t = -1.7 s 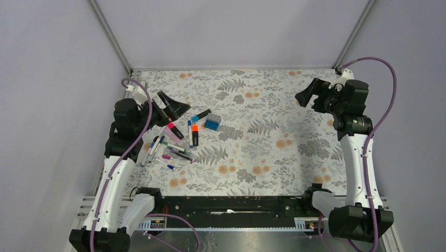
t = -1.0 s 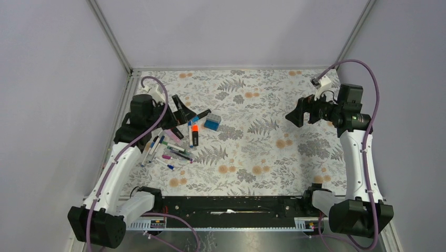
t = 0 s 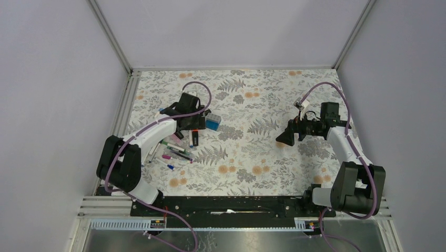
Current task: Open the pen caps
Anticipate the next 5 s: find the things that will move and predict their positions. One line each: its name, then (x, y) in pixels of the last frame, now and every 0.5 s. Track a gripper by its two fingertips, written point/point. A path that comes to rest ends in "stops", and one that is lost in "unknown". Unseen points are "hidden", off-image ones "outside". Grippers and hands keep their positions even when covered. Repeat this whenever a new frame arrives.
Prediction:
black highlighter with blue tip: (202, 115) (202, 115) (202, 115) (202, 115) (202, 115) (202, 113) (200, 110) (200, 107) (205, 105) (219, 110) (234, 114)
blue highlighter cap: hidden hidden (194, 119) (194, 119) (194, 119) (194, 118) (195, 117) (195, 115) (201, 115) (216, 120) (232, 125)
robot's left gripper: (190, 127)/(203, 126) (190, 125)/(202, 125) (186, 104)/(199, 110) (192, 112)/(201, 117) (194, 112)/(201, 117) (195, 113)/(201, 115) (196, 113)/(200, 114) (196, 111)/(200, 112) (198, 109)/(202, 110) (206, 112)/(210, 112) (229, 117)/(233, 117)
robot's right gripper: (276, 139)/(284, 130) (276, 139)/(285, 130) (276, 139)/(285, 130) (276, 139)/(284, 130) (276, 140)/(284, 131) (276, 140)/(284, 131) (276, 140)/(284, 131) (276, 140)/(284, 131) (276, 140)/(284, 131) (275, 140)/(283, 131) (268, 142)/(274, 133)

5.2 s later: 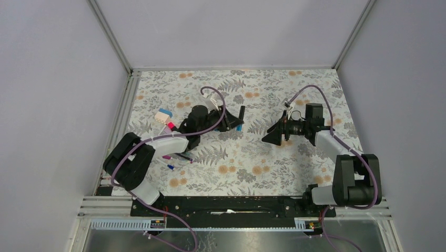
black highlighter with blue tip: (241, 116) (253, 125) (260, 130) (263, 131) (265, 128) (266, 126) (266, 126) (264, 125) (251, 119) (254, 128) (254, 130)
blue highlighter cap: (239, 127) (251, 136) (257, 140) (262, 141) (264, 139) (266, 137) (266, 137) (264, 136) (248, 131) (245, 138) (245, 140)
robot's left gripper: (240, 122)/(243, 121) (253, 131)/(255, 130) (260, 134)/(263, 134) (263, 134)/(267, 134) (251, 132)/(264, 133) (247, 125)/(254, 128) (266, 139)/(271, 141) (269, 139)/(270, 139) (247, 133)/(248, 133) (242, 143)/(243, 144) (244, 141)/(245, 142)
robot's right gripper: (262, 139)/(267, 131) (259, 129)/(263, 127) (259, 122)/(266, 125) (260, 123)/(262, 124) (262, 120)/(263, 121) (262, 120)/(262, 120) (262, 121)/(263, 121) (263, 122)/(263, 121) (265, 121)/(268, 110) (257, 132)/(255, 121) (250, 135)/(250, 131)

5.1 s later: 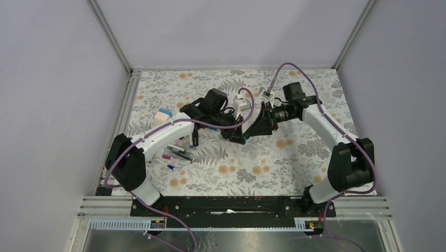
black highlighter with blue tip: (254, 129) (254, 129) (252, 128) (260, 113) (261, 112) (262, 112) (263, 113) (276, 105) (284, 111) stops
blue highlighter cap: (245, 139) (245, 139) (243, 139) (249, 119) (249, 118) (248, 120) (246, 122) (231, 118) (231, 123) stops
robot's left gripper: (244, 141)/(245, 142) (245, 141)/(246, 142) (239, 140)/(245, 146) (236, 125)/(241, 123) (248, 116)/(250, 112) (251, 115)/(252, 114) (250, 115)/(250, 114) (232, 114)/(233, 113) (232, 118)/(233, 117) (231, 121)/(232, 120) (231, 122)/(232, 122)
robot's right gripper: (250, 134)/(249, 130) (248, 132)/(248, 128) (248, 129)/(248, 128) (259, 109)/(259, 110) (259, 108)/(259, 109) (258, 109)/(258, 109) (260, 109)/(260, 110) (276, 102)/(276, 102) (286, 107)/(286, 108) (288, 106)/(289, 108) (287, 105)/(290, 111)

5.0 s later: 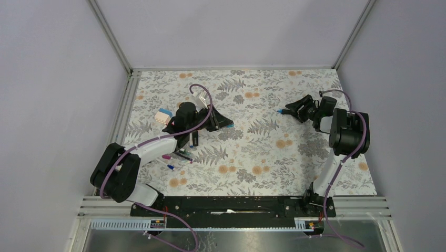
blue highlighter cap: (230, 126) (229, 120) (237, 116) (235, 117) stops
robot's left gripper: (231, 122)/(232, 122) (229, 118)/(231, 117) (238, 114)/(239, 114) (239, 112)/(241, 112) (231, 114)/(238, 114) (211, 98)/(227, 99) (187, 118)/(207, 117) (189, 132)/(199, 130) (193, 131)/(200, 130) (192, 135)/(199, 135) (194, 134)/(200, 134)
robot's right gripper: (286, 105)/(290, 112) (290, 107)/(301, 115) (289, 114)/(302, 116) (286, 116)/(298, 112) (285, 117)/(296, 113) (283, 120)/(294, 115) (282, 123)/(291, 116) stops

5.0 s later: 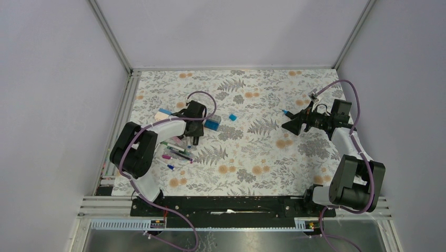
black highlighter with orange tip: (196, 136) (201, 132) (220, 127) (253, 124) (258, 125) (257, 126) (256, 127) (255, 129) (254, 133) (253, 137) (255, 137)
orange highlighter cap: hidden hidden (220, 116) (253, 112) (256, 114) (254, 115) (251, 116) (250, 119) (248, 123) (247, 126) (248, 127)
robot's left gripper: (195, 134)/(199, 134) (195, 133)/(199, 132) (217, 125)/(220, 124) (254, 119)/(257, 117) (256, 122)/(260, 120) (257, 121)/(260, 119) (235, 110)/(251, 109) (235, 111)/(241, 117) (247, 124)/(250, 127) (250, 126)/(250, 126) (252, 126)/(252, 127)
robot's right gripper: (282, 125)/(291, 117) (282, 126)/(289, 119) (268, 132)/(272, 124) (257, 130)/(262, 125) (254, 128)/(259, 126) (255, 126)/(255, 126) (253, 129)/(254, 129) (250, 137)/(250, 136) (249, 140)/(249, 140) stops

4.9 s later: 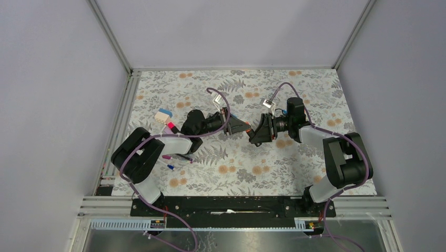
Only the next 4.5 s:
black highlighter with orange tip: (254, 137) (256, 137) (255, 135) (253, 136) (270, 126) (292, 117) (293, 117) (296, 117) (306, 114) (308, 107)
orange highlighter cap: (248, 127) (250, 127) (241, 114) (212, 74) (222, 90) (242, 126) hidden hidden (242, 117) (242, 117)
robot's left gripper: (251, 126)/(251, 127) (254, 126)/(254, 127) (249, 114)/(250, 114) (216, 73)/(216, 73) (220, 87)/(221, 87) (243, 127)/(245, 127) (241, 122)/(244, 123) (238, 116)/(245, 118) (217, 100)/(236, 106) (187, 117)/(206, 118)
robot's right gripper: (250, 141)/(249, 140) (250, 140)/(248, 138) (247, 131)/(246, 130) (247, 138)/(246, 138) (265, 122)/(266, 121) (286, 120)/(287, 119) (287, 120)/(288, 119) (290, 120)/(291, 119) (302, 117)/(303, 117) (303, 110)/(305, 110)

